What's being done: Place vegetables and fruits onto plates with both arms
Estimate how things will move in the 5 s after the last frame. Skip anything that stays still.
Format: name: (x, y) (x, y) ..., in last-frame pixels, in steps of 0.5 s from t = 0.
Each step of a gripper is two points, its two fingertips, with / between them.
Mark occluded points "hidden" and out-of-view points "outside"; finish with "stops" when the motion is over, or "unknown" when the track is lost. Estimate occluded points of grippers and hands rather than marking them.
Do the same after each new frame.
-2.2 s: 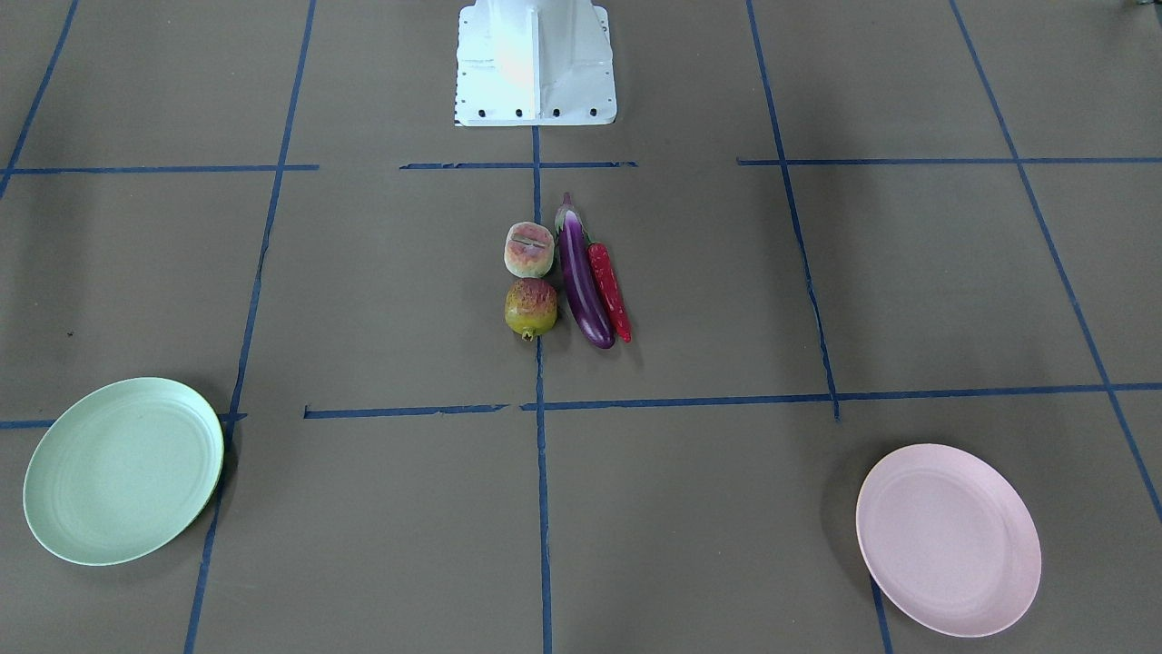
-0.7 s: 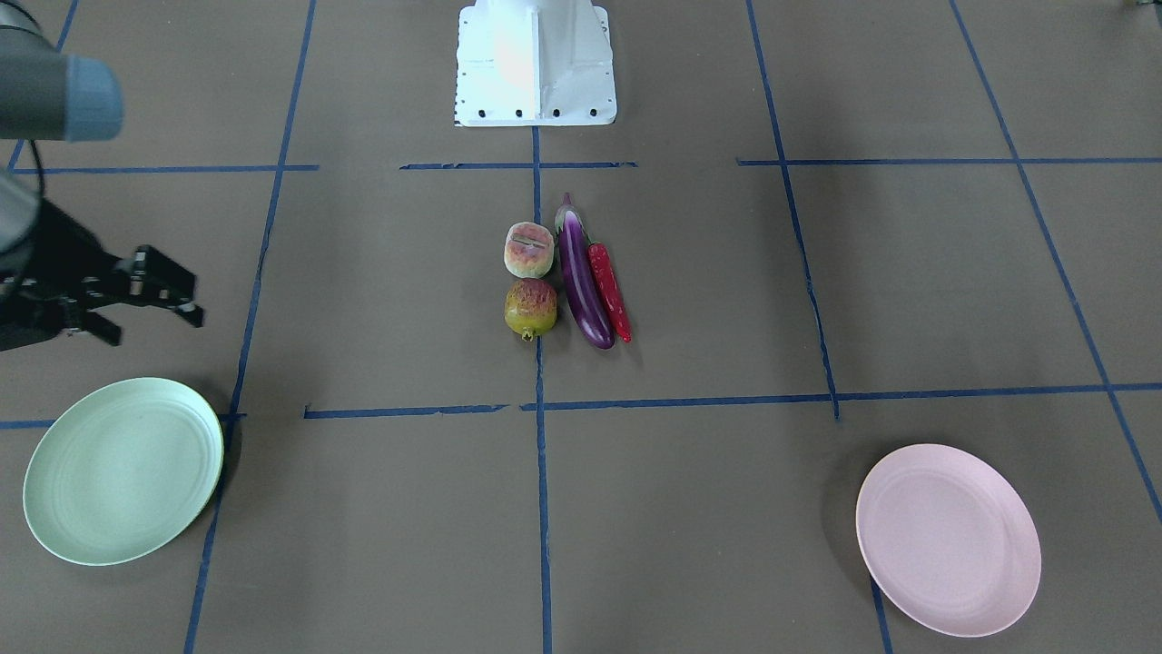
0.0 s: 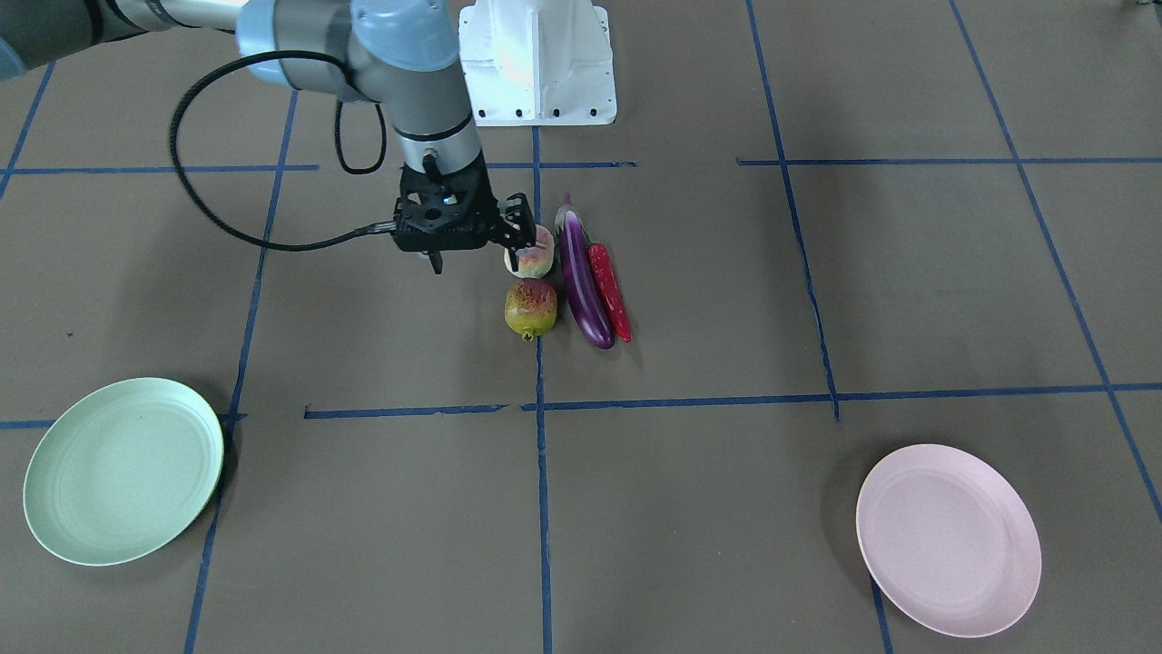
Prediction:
pale pink peach: (528, 249) (528, 249) (528, 249) (522, 250) (509, 254) (453, 284) (255, 360) (114, 404) stops
robot's right gripper: (513, 270)/(443, 272) (573, 269)/(507, 266) (559, 258)/(496, 253) (554, 256)/(498, 251) (565, 246)/(519, 241) (482, 282)/(429, 278) (245, 381)/(186, 389) (134, 404)/(71, 418) (164, 409)/(81, 429) (363, 372)/(288, 382) (550, 295)/(480, 296)

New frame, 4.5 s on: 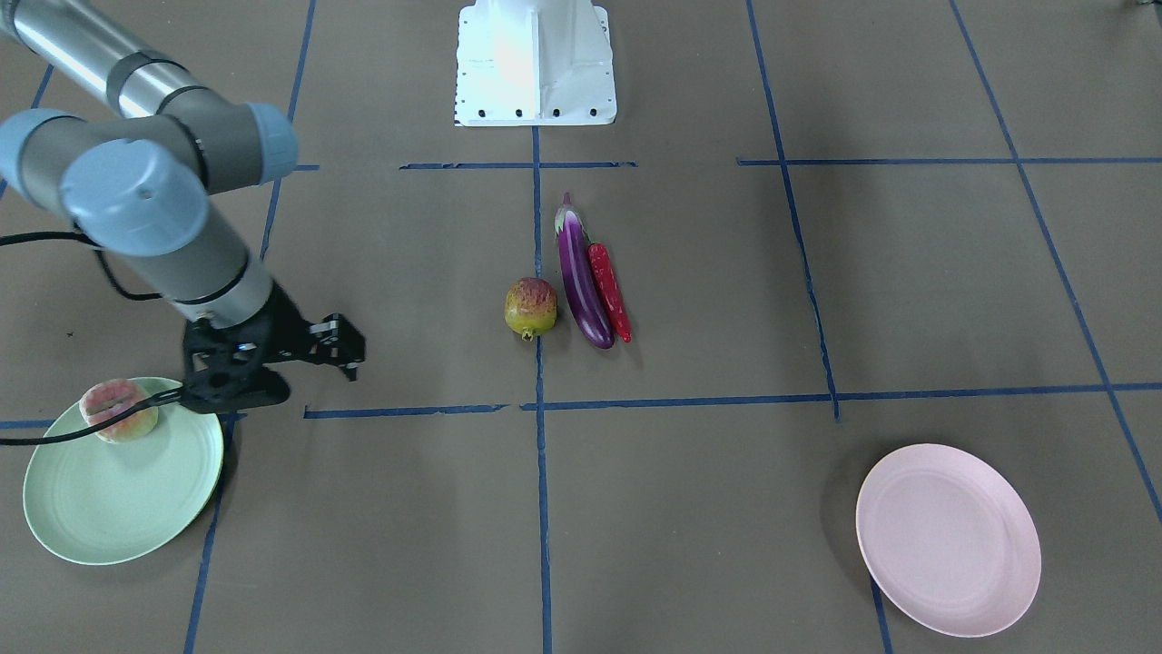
red-green pomegranate: (530, 307) (530, 307) (530, 307) (530, 307) (508, 325) (475, 353) (441, 380) (352, 415) (221, 454) (134, 480) (134, 480)
robot's right gripper: (350, 376)/(274, 386) (544, 299)/(474, 300) (572, 280)/(506, 280) (563, 291)/(498, 291) (565, 303)/(501, 303) (565, 308)/(506, 308) (539, 339)/(485, 341) (310, 434)/(247, 447) (156, 462)/(90, 483) (152, 463)/(68, 489) (50, 479)/outside

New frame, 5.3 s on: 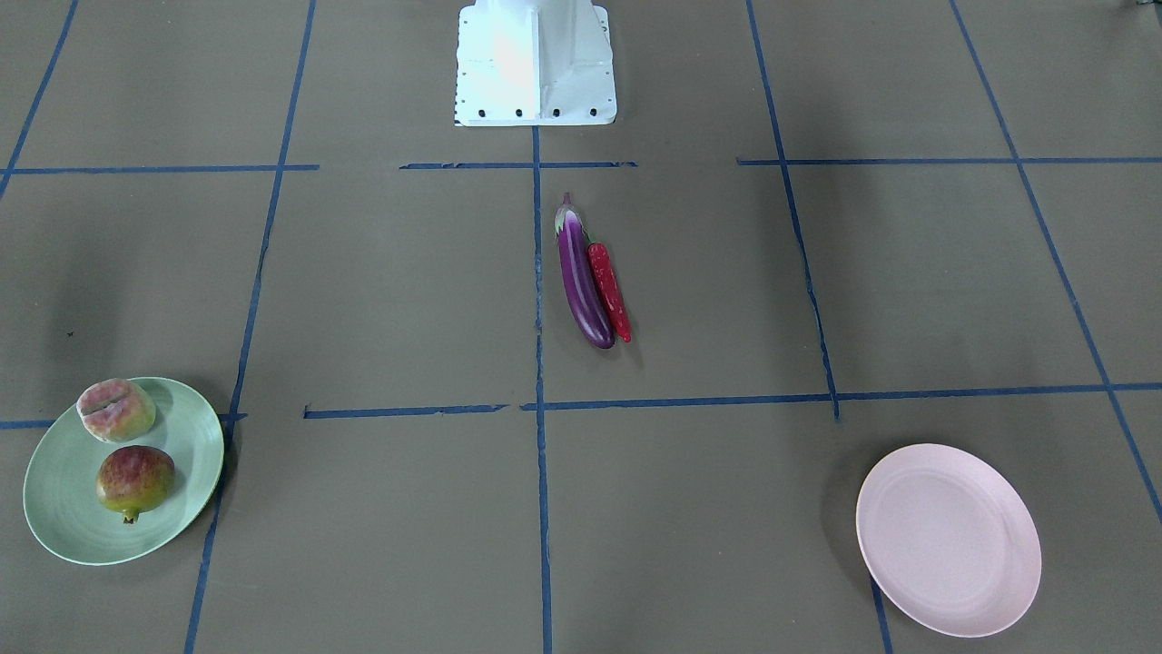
purple eggplant: (581, 278) (581, 278) (581, 278) (581, 278) (581, 278) (581, 278) (581, 278) (581, 278) (581, 278) (580, 278) (604, 297)
robot's left gripper: outside outside outside outside (1080, 259)/(1008, 245) (825, 265)/(759, 261) (680, 242)/(619, 250) (611, 231)/(563, 244) (596, 234)/(554, 247) (588, 229)/(551, 239) (570, 229)/(551, 234)

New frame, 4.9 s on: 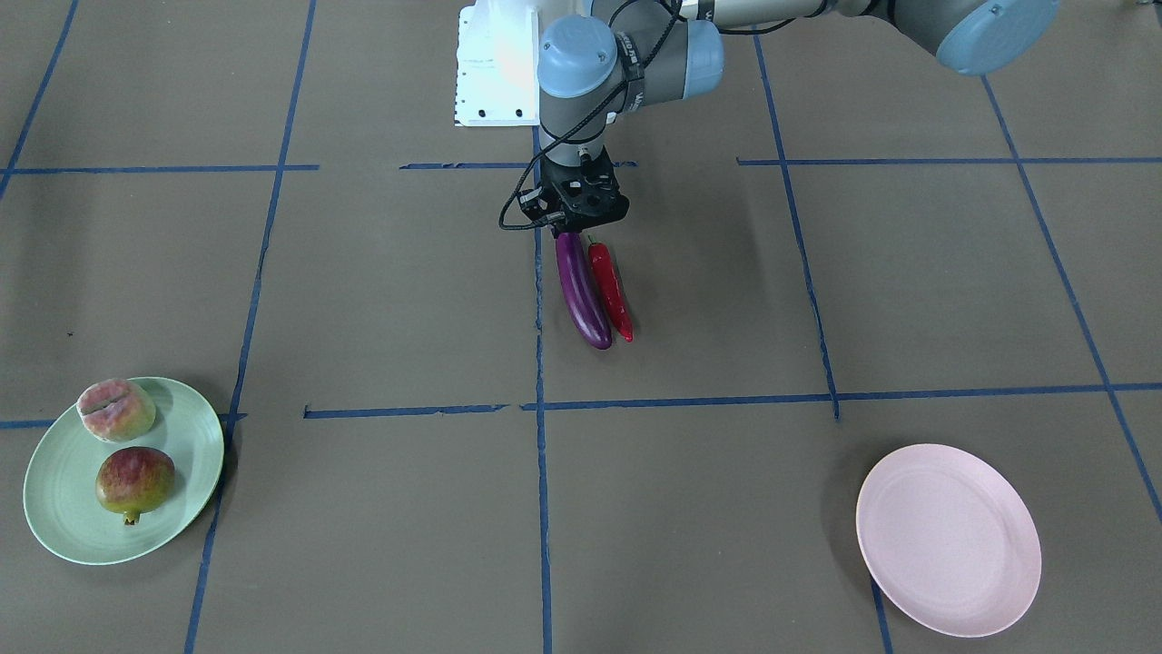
purple eggplant: (579, 278) (695, 367) (812, 455) (928, 544) stops
red chili pepper: (610, 289) (610, 289) (610, 289) (610, 289) (610, 289) (610, 289) (610, 289) (610, 289) (610, 289) (717, 358) (837, 436)
robot's left gripper: (574, 231)/(556, 236) (576, 248)/(561, 252) (757, 358)/(741, 363) (913, 469)/(898, 473) (930, 480)/(899, 485) (927, 453)/(861, 460) (756, 342)/(693, 352) (641, 265)/(583, 276) (625, 256)/(578, 264) (613, 264)/(596, 267) (732, 334)/(713, 338)

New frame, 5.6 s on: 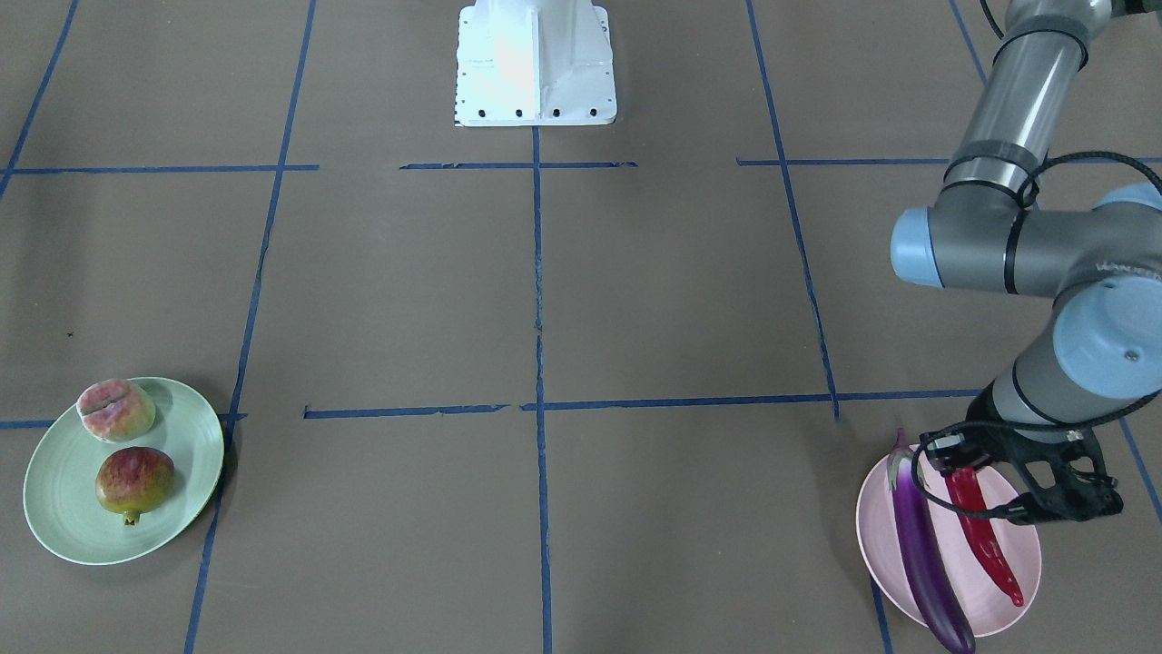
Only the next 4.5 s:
robot's left gripper: (965, 463)/(942, 465) (987, 503)/(951, 506) (1019, 500)/(943, 500) outside/(1107, 452) outside outside outside outside outside outside

